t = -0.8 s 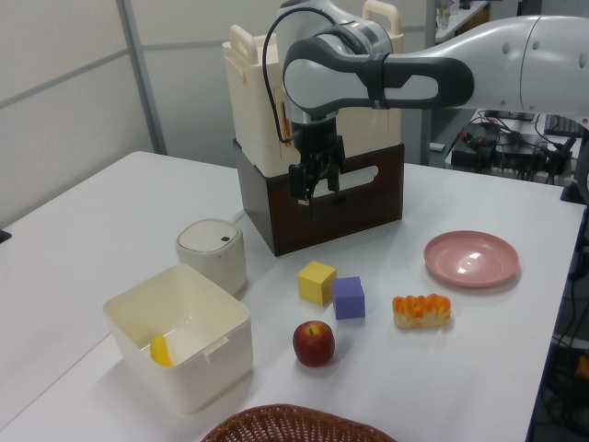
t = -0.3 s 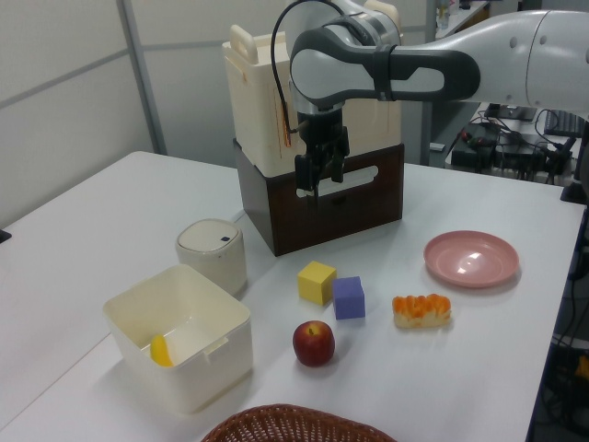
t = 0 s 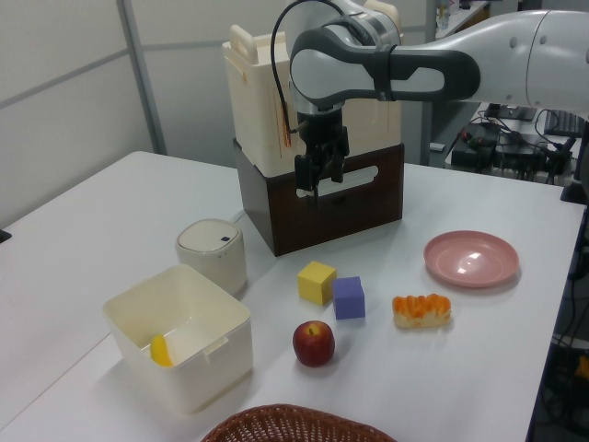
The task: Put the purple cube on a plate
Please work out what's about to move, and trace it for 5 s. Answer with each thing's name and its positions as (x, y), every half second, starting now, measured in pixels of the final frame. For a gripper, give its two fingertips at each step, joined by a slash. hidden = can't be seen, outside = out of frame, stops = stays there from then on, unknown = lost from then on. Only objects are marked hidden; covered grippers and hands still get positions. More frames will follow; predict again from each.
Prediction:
gripper: (337, 182)/(314, 204) (345, 183)/(324, 205) (355, 202)/(339, 225) (360, 234)/(349, 258) (358, 263)/(354, 287) (356, 275)/(355, 299) (351, 285)/(351, 301) (365, 272)/(365, 273) (378, 257)/(377, 268) (363, 270)/(355, 296) (354, 284)/(340, 310)

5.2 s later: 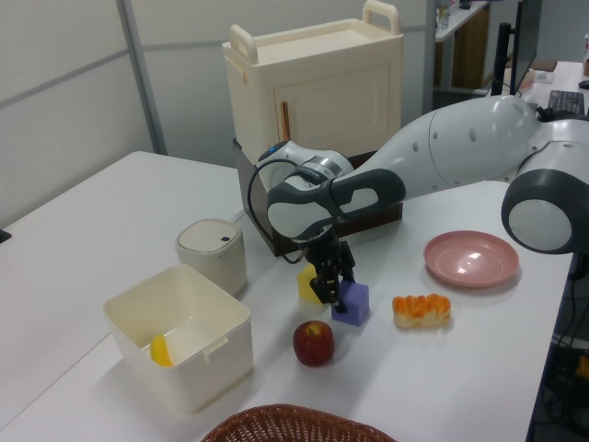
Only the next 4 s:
purple cube: (350, 303) (355, 290) (393, 250) (434, 238) (456, 241) (459, 253) (460, 258) stops
gripper: (354, 290)/(342, 311) (356, 282)/(347, 299) (394, 239)/(388, 253) (437, 231)/(434, 244) (455, 228)/(451, 243) (444, 217)/(441, 237) (402, 212)/(395, 238) (359, 210)/(345, 235) (338, 210)/(317, 236)

